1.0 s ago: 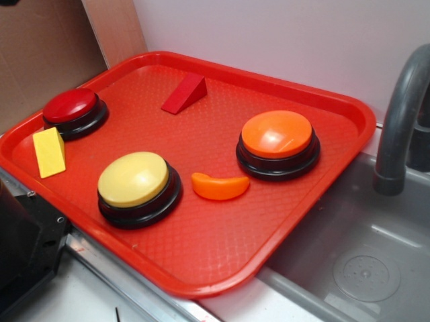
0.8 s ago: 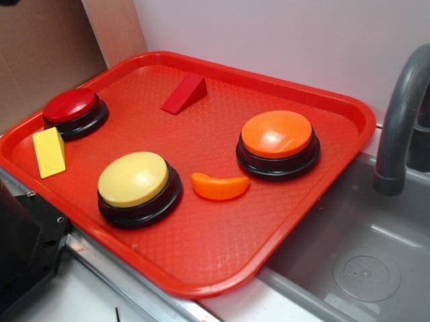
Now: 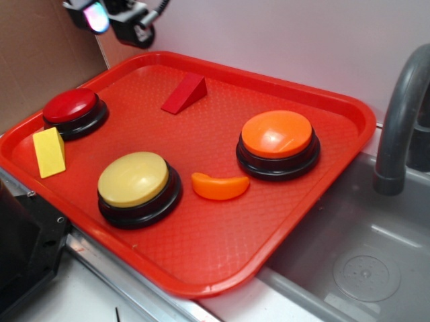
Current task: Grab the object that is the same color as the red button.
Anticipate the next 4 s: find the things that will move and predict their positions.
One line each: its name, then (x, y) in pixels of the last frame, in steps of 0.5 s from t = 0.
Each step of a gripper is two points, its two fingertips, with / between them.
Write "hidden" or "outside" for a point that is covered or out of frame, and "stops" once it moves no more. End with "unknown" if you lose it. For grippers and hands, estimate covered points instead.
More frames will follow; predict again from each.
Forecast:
red wedge block: (186, 93) (186, 93) (187, 93) (193, 88) (194, 89) (181, 104) (179, 107) stops
robot's right gripper: (107, 42)/(142, 54) (157, 92)/(189, 101) (175, 95)/(205, 107) (179, 95)/(208, 107) (181, 102)/(202, 112) (145, 86)/(160, 94) (106, 36)/(117, 41) (147, 70)/(172, 86) (166, 106)/(192, 124)

